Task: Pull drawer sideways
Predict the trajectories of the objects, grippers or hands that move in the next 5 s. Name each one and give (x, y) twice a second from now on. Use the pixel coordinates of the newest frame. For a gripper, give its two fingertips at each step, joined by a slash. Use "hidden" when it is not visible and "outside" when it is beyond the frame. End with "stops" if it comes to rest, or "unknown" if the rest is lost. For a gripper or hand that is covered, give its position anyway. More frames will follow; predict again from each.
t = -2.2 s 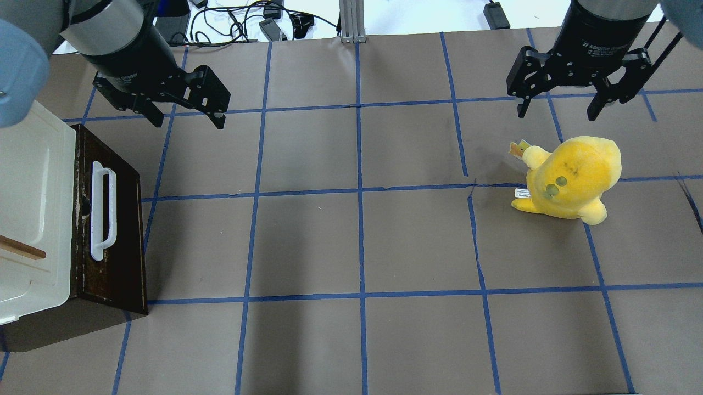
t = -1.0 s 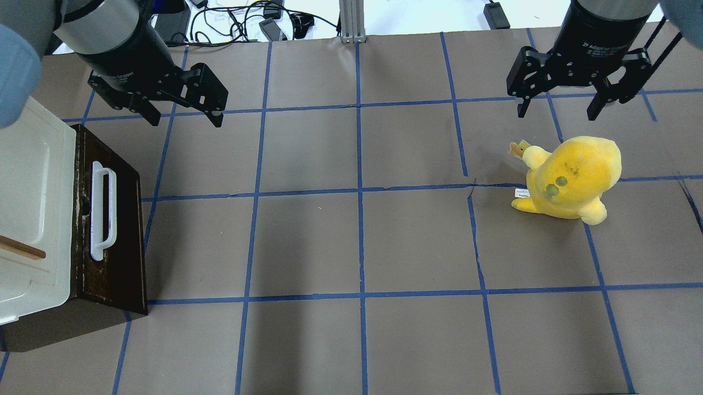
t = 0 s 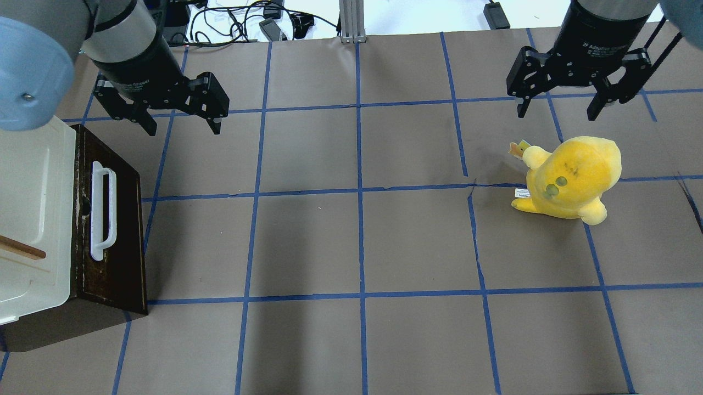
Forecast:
robot's left gripper: (158, 132)/(216, 129) (164, 152)/(221, 154) (167, 182)/(219, 189) (153, 195)/(201, 206) (133, 190)/(175, 209) (127, 182)/(164, 205) (107, 184)/(141, 209) (99, 188)/(127, 207) (97, 195)/(119, 210) (103, 202)/(111, 207) (105, 203)/(113, 208)

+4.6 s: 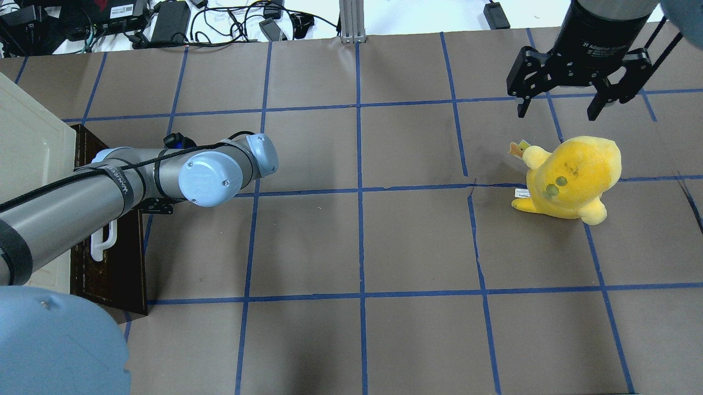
dark wooden drawer with white handle: (83, 215) (85, 215) (87, 215) (90, 215) (93, 215) (97, 215) (101, 214) (105, 214) (108, 214) (112, 214) (117, 213)
robot's left gripper: (103, 203)/(111, 207) (105, 203)/(113, 208) (108, 202)/(116, 207) (112, 201)/(120, 206) (115, 199)/(123, 204) (120, 198)/(127, 203) (126, 197)/(133, 202) (134, 193)/(141, 199) (138, 192)/(145, 198) (143, 192)/(150, 197) (150, 189)/(157, 194)

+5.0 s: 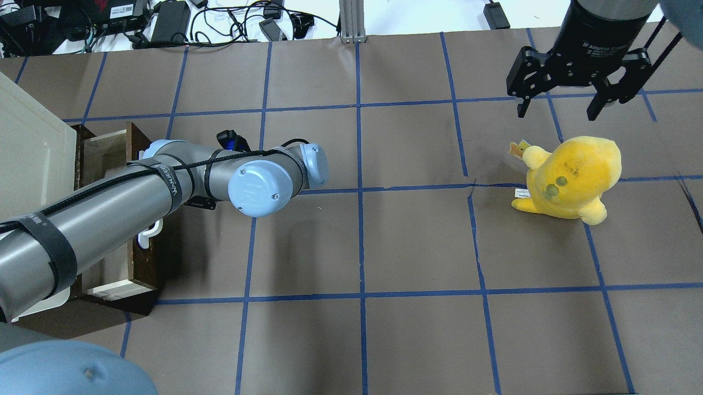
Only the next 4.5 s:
robot's left gripper: (149, 189)/(156, 195) (153, 187)/(160, 192) (158, 186)/(165, 192) (160, 187)/(167, 193) (160, 187)/(167, 193) (158, 177)/(188, 200) (184, 162)/(230, 181) (189, 164)/(246, 163) (184, 156)/(243, 148) (179, 145)/(237, 137)

